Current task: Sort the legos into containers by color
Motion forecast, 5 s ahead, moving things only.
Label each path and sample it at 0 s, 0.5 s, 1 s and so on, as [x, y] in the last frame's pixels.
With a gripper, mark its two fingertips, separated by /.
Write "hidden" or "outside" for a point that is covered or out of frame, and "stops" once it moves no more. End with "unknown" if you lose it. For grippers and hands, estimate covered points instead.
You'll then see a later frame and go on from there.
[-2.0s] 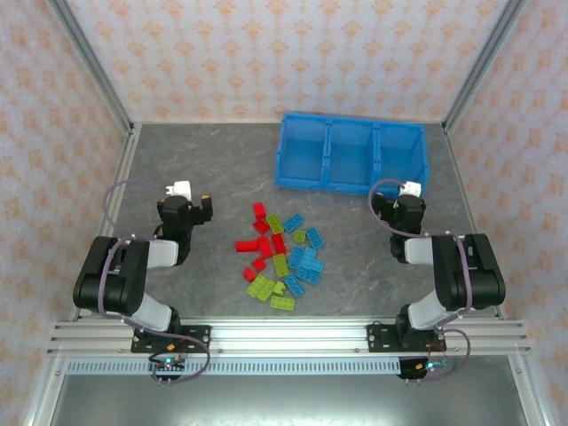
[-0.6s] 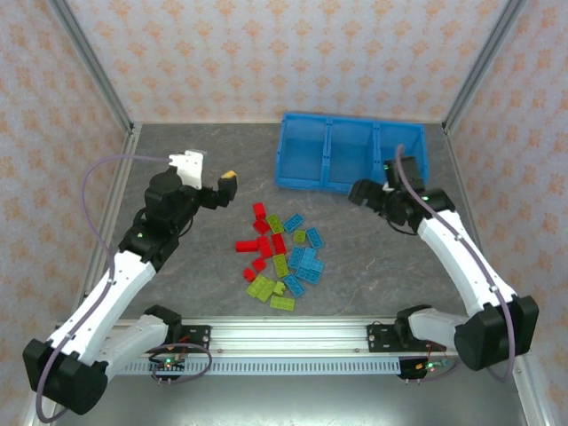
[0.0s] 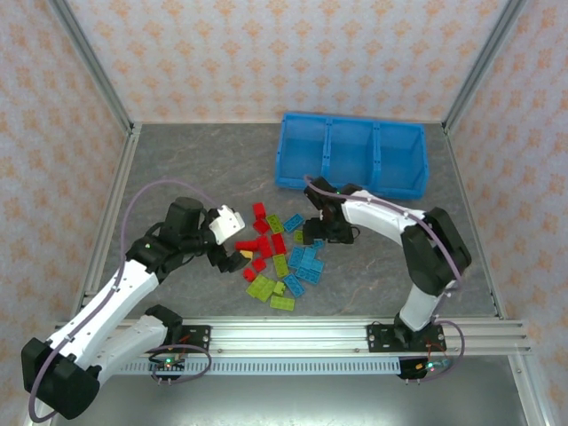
blue lego brick: [314, 238] [315, 233] [337, 203] [396, 160] [400, 166] [404, 183] hidden hidden hidden hidden hidden
red lego brick: [259, 210] [259, 210] [259, 210] [259, 210] [259, 210] [259, 210] [259, 210] [259, 208] [261, 200] hidden [290, 159]
robot's left gripper: [235, 222]/[250, 252] [235, 217]/[252, 246] [237, 215]/[254, 244] [237, 214]/[254, 243] [235, 213]/[253, 242] [223, 191]/[250, 197] [240, 208]/[262, 198] [252, 211]/[263, 207] [264, 179]/[272, 176] [303, 140]/[311, 139] [300, 134]/[314, 135]
robot's right gripper: [312, 242]/[338, 241] [312, 239]/[324, 238] [329, 208]/[336, 208] [399, 156]/[405, 159] [394, 159]/[403, 165] [378, 167]/[390, 176] [330, 201]/[356, 216] [335, 207]/[360, 224] [337, 204]/[362, 221] [342, 200]/[366, 217] [343, 200]/[367, 218]

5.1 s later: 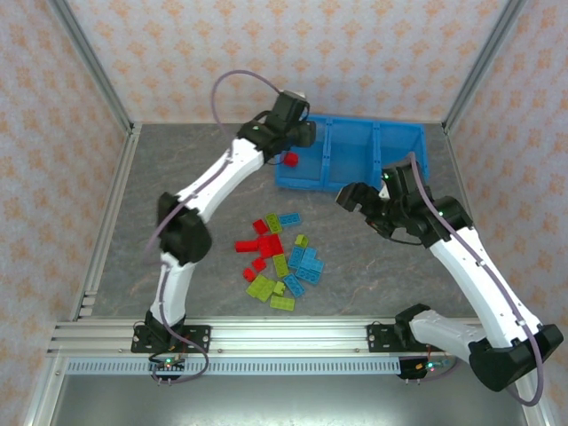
blue lego brick: [289, 219] [289, 219] [289, 219] [292, 221] [296, 222] hidden hidden hidden [390, 173] hidden [390, 173]
robot's left gripper: [293, 128]/[308, 129] [224, 150]/[247, 161] [216, 220]/[237, 245] [229, 227]/[245, 257] [230, 226]/[246, 257] [231, 225]/[247, 256] [231, 225]/[247, 257] [232, 226]/[248, 258] [229, 206]/[254, 223] [259, 206]/[278, 201] [264, 214]/[278, 210]
robot's right gripper: [342, 201]/[366, 219] [303, 218]/[331, 228] [282, 211]/[305, 224] [288, 215]/[301, 227] [303, 215]/[310, 221] [345, 161]/[354, 164] [382, 151]/[391, 154] [394, 157]/[406, 162] [386, 166]/[403, 177] [347, 190]/[374, 204] [348, 198]/[375, 213]

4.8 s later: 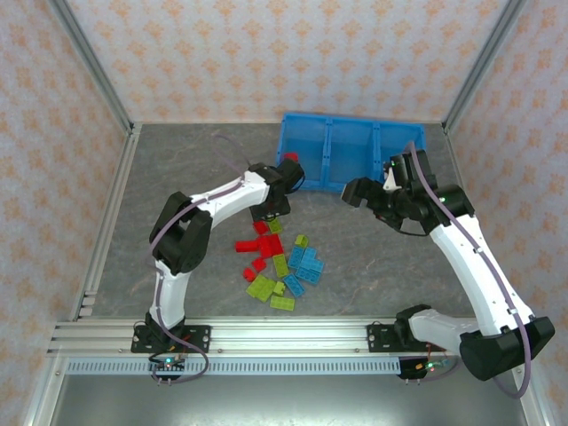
green lego brick: [273, 223] [273, 224] hidden hidden hidden [351, 173] [349, 169] stops
robot's left gripper: [260, 216]/[277, 211] [263, 217]/[279, 213] [267, 222]/[278, 220] [305, 188]/[314, 187] [345, 159]/[353, 161] [345, 152]/[363, 156] [305, 122]/[324, 126] [248, 197]/[272, 230] [244, 236]/[256, 271] [243, 229]/[257, 262] [242, 224]/[257, 257]
robot's right gripper: [347, 197]/[375, 212] [348, 198]/[376, 213] [347, 203]/[375, 219] [345, 210]/[369, 228] [360, 204]/[384, 223] [365, 207]/[390, 227] [360, 210]/[384, 229] [303, 230]/[330, 239] [291, 238]/[311, 243] [306, 232]/[312, 234] [359, 156]/[365, 159]

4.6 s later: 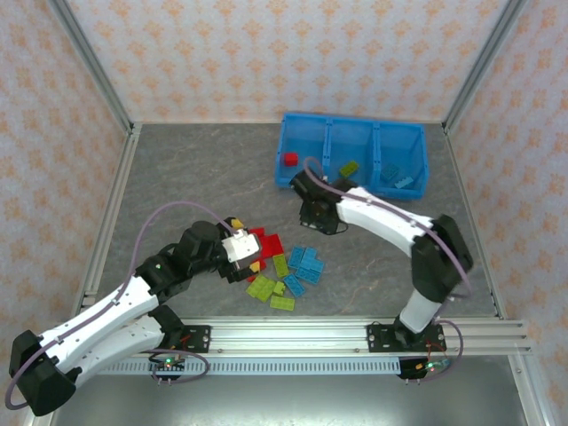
small green lego brick: hidden hidden [351, 168] hidden hidden hidden hidden [358, 181] stops
red lego brick: [257, 233] [257, 233] [257, 233] [257, 233] [257, 234] [257, 235] hidden hidden [308, 166] stops
robot's left gripper: [243, 227]/[257, 260] [242, 224]/[258, 257] [234, 211]/[257, 238] [241, 199]/[270, 201] [247, 226]/[269, 222] [247, 237]/[263, 234] [269, 198]/[283, 196] [298, 146]/[311, 147] [289, 144]/[307, 145] [226, 170]/[251, 177] [215, 221]/[240, 247]
robot's right gripper: [311, 222]/[318, 224] [355, 150]/[361, 153] [345, 145]/[359, 153] [347, 167]/[373, 179] [349, 197]/[379, 208] [349, 197]/[378, 209] [325, 204]/[351, 217] [336, 201]/[362, 214] [339, 204]/[366, 217] [302, 235]/[326, 241] [288, 249]/[306, 252]

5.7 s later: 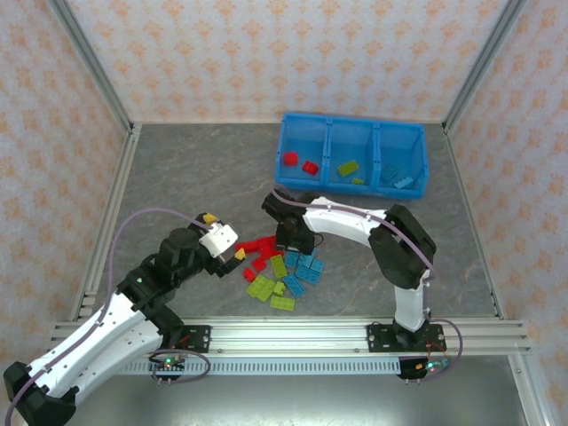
blue lego brick: [292, 256] [289, 258] [328, 211] [385, 168] hidden hidden hidden [404, 158] stops
long red lego brick: [274, 245] [270, 238] [270, 238] [270, 238] [270, 238] [270, 238] [270, 238] [278, 221] [298, 177] hidden [296, 172]
robot's left gripper: [217, 220]/[240, 248] [218, 220]/[241, 248] [223, 223]/[245, 252] [244, 235]/[258, 268] [245, 236]/[258, 269] [247, 206]/[271, 215] [263, 223]/[285, 226] [266, 233]/[276, 234] [290, 170]/[300, 170] [296, 147]/[305, 148] [288, 133]/[307, 135]
robot's right gripper: [283, 248]/[300, 251] [286, 249]/[296, 250] [311, 207]/[319, 209] [398, 154]/[405, 157] [397, 151]/[412, 156] [384, 179]/[406, 191] [358, 211]/[384, 225] [353, 213]/[378, 227] [334, 230]/[358, 243] [340, 226]/[363, 241] [338, 222]/[361, 237]

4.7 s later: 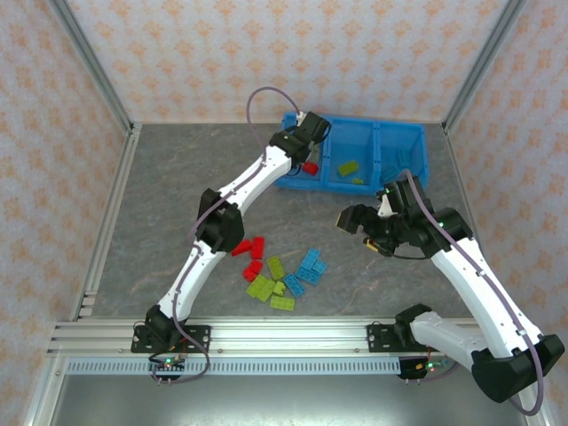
blue lego brick: [310, 258] [310, 258] [310, 258] [310, 258] [313, 237] [378, 191] [400, 175] [397, 179] stops
robot's left gripper: [297, 147]/[308, 148] [279, 128]/[299, 130] [230, 190]/[255, 217] [233, 242]/[242, 278] [237, 235]/[248, 271] [252, 201]/[271, 235] [218, 207]/[251, 216] [220, 223]/[252, 220] [219, 249]/[246, 241] [229, 248]/[251, 241] [234, 235]/[252, 229]
robot's right gripper: [341, 225]/[364, 241] [333, 224]/[356, 239] [307, 252]/[329, 259] [303, 250]/[319, 256] [314, 227]/[322, 231] [403, 171]/[410, 176] [403, 150]/[418, 158] [384, 176]/[406, 189] [327, 204]/[354, 215] [325, 206]/[351, 217] [313, 214]/[340, 223]

